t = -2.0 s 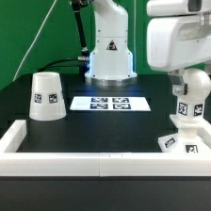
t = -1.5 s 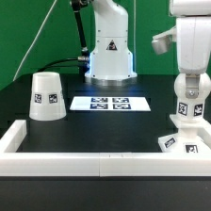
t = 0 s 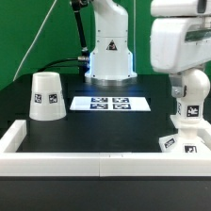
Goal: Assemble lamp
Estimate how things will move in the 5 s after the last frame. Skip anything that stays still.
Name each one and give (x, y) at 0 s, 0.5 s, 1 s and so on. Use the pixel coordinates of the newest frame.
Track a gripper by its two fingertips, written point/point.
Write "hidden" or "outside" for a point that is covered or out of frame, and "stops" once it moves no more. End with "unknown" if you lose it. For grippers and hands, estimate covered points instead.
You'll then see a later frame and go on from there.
white lamp bulb: (192, 96) (191, 96) (190, 96) (189, 95) (191, 94) (191, 93) (186, 94) (179, 97) stops
white lamp base: (188, 141) (188, 141) (188, 142) (189, 142) (189, 141) (184, 139) (179, 140) (175, 142) stops
gripper: (181, 95)/(195, 89) (176, 94)/(201, 90) (173, 93)/(205, 91) (171, 91)/(207, 92) (177, 88)/(209, 92) (184, 87)/(207, 92) (186, 86)/(207, 94) (185, 85)/outside (181, 87)/outside (171, 85)/(206, 93) (165, 86)/(200, 93)

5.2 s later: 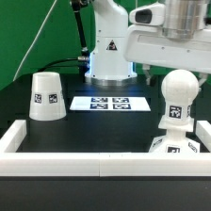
white lamp shade: (47, 97) (47, 97) (47, 97) (47, 97) (47, 97) (47, 97) (47, 97) (47, 97) (47, 95) (52, 93) (69, 86)
gripper: (155, 86)/(191, 92) (115, 88)/(150, 91) (101, 88)/(136, 91) (71, 77)/(103, 78) (47, 70)/(78, 72) (47, 70)/(76, 71) (46, 77)/(76, 78) (46, 82)/(74, 83) (58, 82)/(62, 82) (59, 82)/(61, 82) (83, 75)/(85, 75)

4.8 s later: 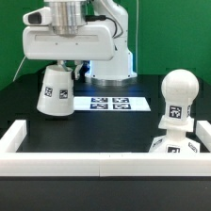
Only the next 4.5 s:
white lamp shade: (57, 91) (87, 80) (97, 75) (108, 68) (137, 38) (168, 29) (175, 48) (176, 64) (175, 78) (172, 88)
white lamp bulb: (179, 97) (179, 97) (179, 97) (179, 97) (179, 97) (179, 97) (176, 96) (172, 97) (169, 98) hidden
white lamp base: (175, 142) (175, 142) (175, 142) (175, 142) (175, 142) (175, 142) (172, 141) (168, 142) (167, 143) (167, 144)
gripper: (70, 79)/(72, 79) (102, 67)/(104, 67) (115, 58)/(118, 58) (128, 52)/(131, 52) (157, 18)/(160, 18) (190, 10)/(193, 10) (198, 28)/(201, 28) (198, 40)/(202, 40) (198, 60)/(201, 60) (195, 72)/(198, 73)

